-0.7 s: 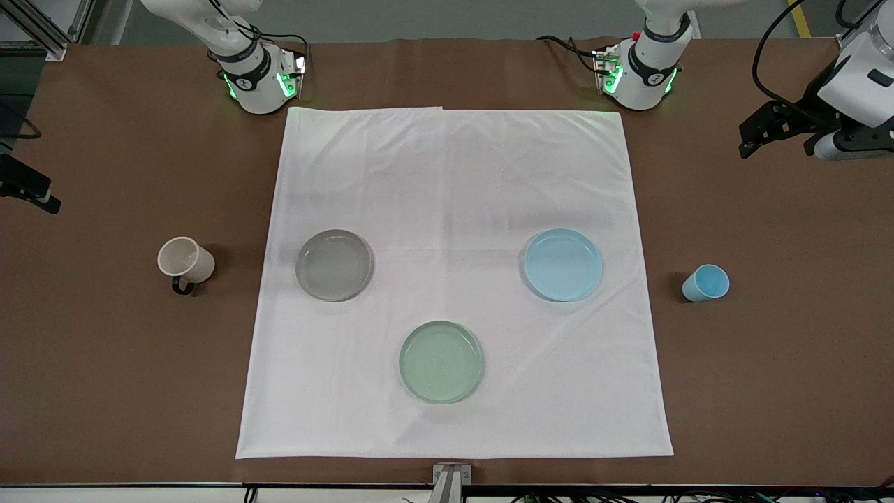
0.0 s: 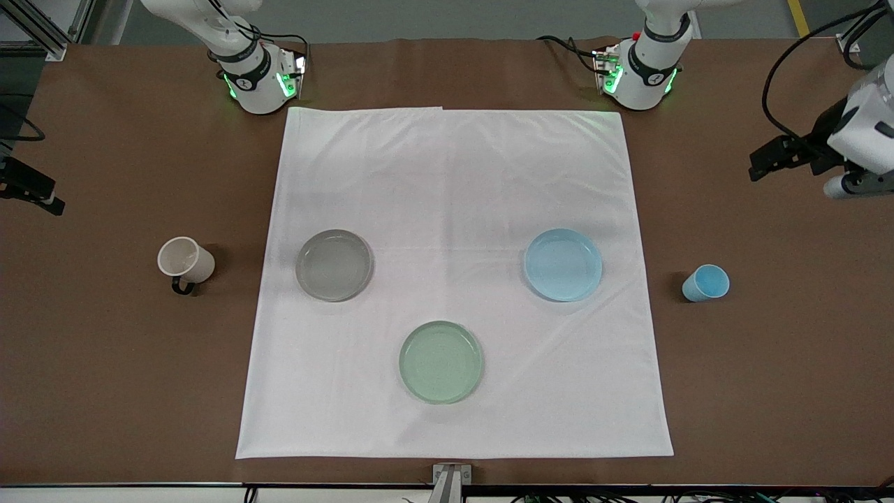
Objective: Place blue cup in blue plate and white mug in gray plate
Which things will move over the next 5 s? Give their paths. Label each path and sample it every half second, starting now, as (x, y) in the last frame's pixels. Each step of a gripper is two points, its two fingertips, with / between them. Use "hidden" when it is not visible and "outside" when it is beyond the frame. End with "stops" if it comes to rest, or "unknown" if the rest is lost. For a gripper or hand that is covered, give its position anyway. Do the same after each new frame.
blue cup: (705, 284) (705, 284) (705, 284) (705, 284) (699, 282) (661, 272) (604, 260) (566, 256) stops
white mug with black handle: (186, 263) (186, 263) (186, 263) (186, 263) (186, 263) (186, 263) (184, 262) (182, 258) (226, 249) (293, 250) (320, 255)
robot's left gripper: (753, 176)/(809, 170) (731, 245)/(775, 238) (710, 261)/(746, 255) (715, 273)/(744, 267) (715, 276)/(722, 274) (692, 274)/(694, 274) (613, 257)/(614, 256) (569, 253)/(573, 251) (567, 268)/(594, 255) (643, 273)/(684, 256) (713, 260)/(762, 246)
robot's right gripper: outside/(60, 210) (33, 234)/(89, 230) (103, 283)/(147, 284) (143, 289)/(181, 289) (154, 290)/(187, 290) (164, 286)/(189, 286) (173, 286)/(184, 286) (175, 286)/(183, 285) (207, 276)/(215, 275) (293, 275)/(301, 275) (317, 286)/(325, 286)

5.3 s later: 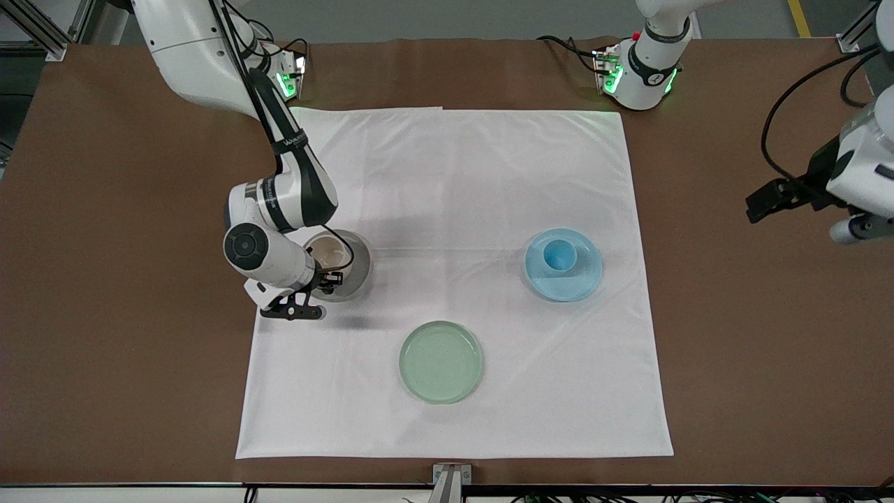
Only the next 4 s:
robot's left gripper: (752, 218)/(809, 206) (776, 170)/(841, 164) (764, 167)/(827, 162) (757, 171)/(818, 167) (752, 183)/(812, 179) (742, 185)/(802, 183) (736, 177)/(797, 176) (753, 179)/(813, 176) (750, 182)/(810, 179)
robot's right gripper: (323, 285)/(331, 285) (295, 271)/(324, 272) (166, 201)/(210, 206) (103, 204)/(146, 206) (38, 200)/(93, 200) (38, 207)/(92, 209) (35, 207)/(89, 209) (36, 208)/(90, 209) (24, 207)/(80, 208)

